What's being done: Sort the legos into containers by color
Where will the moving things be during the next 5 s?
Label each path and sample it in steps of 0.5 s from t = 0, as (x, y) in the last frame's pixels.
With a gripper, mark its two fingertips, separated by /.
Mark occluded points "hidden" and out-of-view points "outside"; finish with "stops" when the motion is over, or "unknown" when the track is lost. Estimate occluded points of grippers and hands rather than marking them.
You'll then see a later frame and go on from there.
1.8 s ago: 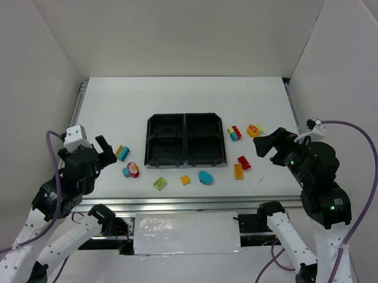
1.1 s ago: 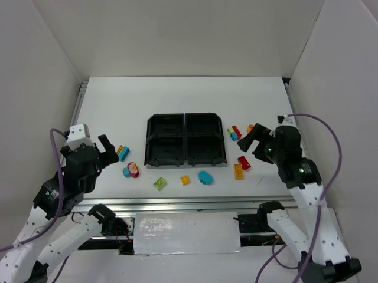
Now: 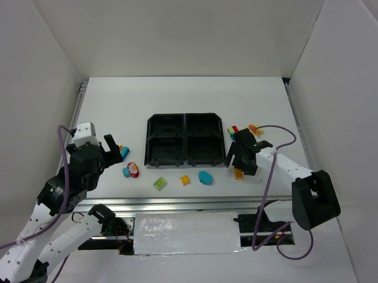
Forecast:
long orange brick: (238, 172) (232, 161) (225, 150) (218, 142) (206, 149) hidden hidden (204, 150) stops
small square orange brick: (185, 180) (185, 180) (185, 180) (185, 180) (185, 180) (185, 180) (185, 180) (185, 180) hidden (193, 153) (194, 154)
robot's right gripper: (228, 166)/(244, 173) (231, 170)/(240, 173) (233, 167)/(240, 170) (212, 140)/(219, 141) (198, 139)/(211, 140) (174, 158)/(188, 153) (180, 182)/(193, 175) (180, 183)/(187, 180) (183, 159)/(190, 157) (193, 143)/(209, 142) (229, 118)/(246, 125)

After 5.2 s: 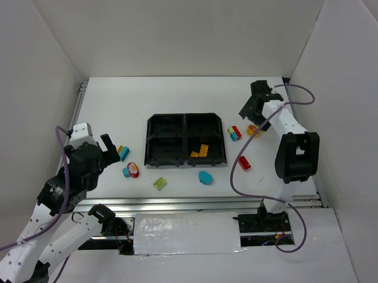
rounded yellow printed brick: (253, 131) (254, 132) (254, 132) (249, 133) (220, 128) (197, 144) (189, 146) (186, 145) (188, 143) (199, 135) (200, 141)
lime green sloped brick: (259, 129) hidden (258, 129) (258, 130) hidden hidden hidden hidden (207, 131) (221, 133) hidden
robot's left gripper: (91, 152)/(114, 146) (92, 152)/(116, 146) (92, 151)/(116, 145) (94, 151)/(117, 145) (149, 144)/(164, 146) (185, 150)/(196, 158) (184, 146)/(194, 151) (185, 147)/(191, 150) (183, 147)/(189, 150) (198, 130)/(205, 133) (196, 137)/(206, 139)
robot's right gripper: (245, 119)/(260, 129) (252, 124)/(264, 136) (255, 128)/(261, 135) (256, 125)/(262, 132) (222, 116)/(231, 122) (198, 135)/(208, 140) (188, 138)/(199, 142) (187, 137)/(197, 142) (198, 131)/(208, 136) (229, 130)/(239, 136) (240, 134)/(250, 139)

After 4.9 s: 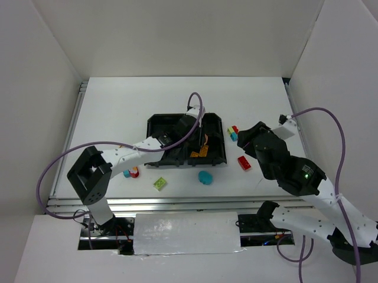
rounded yellow printed brick: (200, 140) (196, 145) stops
lime green sloped brick: hidden hidden hidden (196, 117) (199, 126) hidden (199, 129) stops
robot's left gripper: (197, 137)/(205, 139) (191, 134)/(209, 137) (142, 125)/(164, 121) (115, 147)/(138, 143) (109, 153)/(132, 149) (103, 152)/(126, 147) (82, 155)/(104, 144) (89, 153)/(111, 144) stops
robot's right gripper: (240, 132)/(250, 138) (228, 131)/(238, 135) (203, 111)/(213, 114) (192, 114)/(202, 115) (196, 119)/(207, 120) (184, 120)/(201, 122) (160, 178)/(181, 173) (151, 181)/(172, 181) (153, 183)/(170, 183) (160, 184)/(167, 184) (160, 186)/(168, 184)

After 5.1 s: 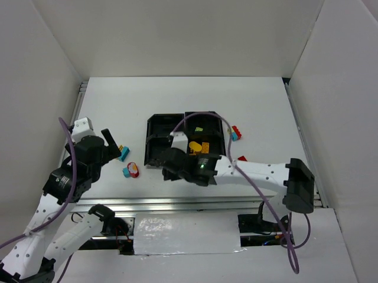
lime green square brick: hidden hidden (201, 122) (201, 122) (203, 121) hidden hidden hidden (211, 126) stops
robot's right gripper: (164, 171)/(172, 170) (192, 115)/(200, 116) (197, 121)/(204, 121) (198, 121)/(205, 121) (199, 119)/(207, 119) (201, 118)/(208, 118) (195, 120)/(214, 120) (197, 155)/(215, 152) (203, 160)/(222, 158) (227, 135)/(245, 141) (235, 152)/(252, 160)

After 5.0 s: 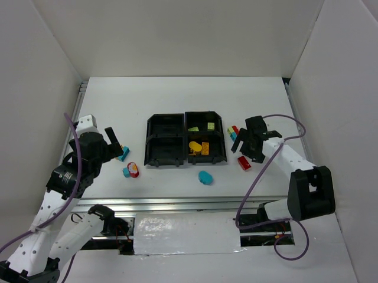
red rectangular brick: (244, 163) (244, 163) (244, 163) (244, 164) (217, 151) (188, 138) (172, 144) (175, 149) hidden hidden (175, 150)
robot's left gripper: (95, 150)/(117, 143) (95, 150)/(117, 143) (96, 150)/(118, 143) (96, 150)/(118, 143) (95, 150)/(118, 143) (95, 150)/(117, 143) (94, 150)/(116, 143) (91, 151)/(114, 143) (63, 167)/(81, 150) (65, 165)/(84, 148) (67, 162)/(86, 146)
robot's right gripper: (235, 152)/(252, 160) (236, 157)/(252, 165) (238, 159)/(251, 165) (241, 162)/(248, 166) (240, 154)/(247, 157) (188, 130)/(195, 131) (165, 144)/(173, 143) (158, 140)/(173, 139) (122, 163)/(142, 155) (125, 175)/(143, 167) (122, 176)/(140, 167)

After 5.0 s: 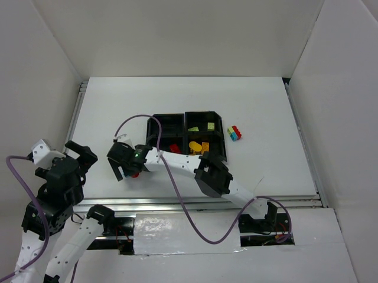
red flower piece with teal brick: (131, 170) (131, 170) hidden hidden hidden hidden (160, 164) (162, 172) (161, 175) (162, 173) (165, 171)
robot's left gripper: (67, 162)/(87, 146) (68, 162)/(87, 146) (80, 157)/(99, 144) (141, 152)/(155, 150) (156, 154)/(164, 155) (160, 155)/(163, 156) (159, 156)/(162, 158) (162, 162)/(162, 167) (161, 164)/(161, 170) (159, 158)/(162, 171) (159, 163)/(160, 171)
robot's right gripper: (122, 176)/(139, 168) (124, 176)/(136, 170) (127, 173)/(141, 165) (149, 166)/(164, 158) (154, 167)/(169, 159) (153, 167)/(168, 158) (159, 175)/(177, 162) (171, 181)/(180, 167) (159, 179)/(160, 174) (160, 178)/(162, 173) (162, 175)/(164, 170)

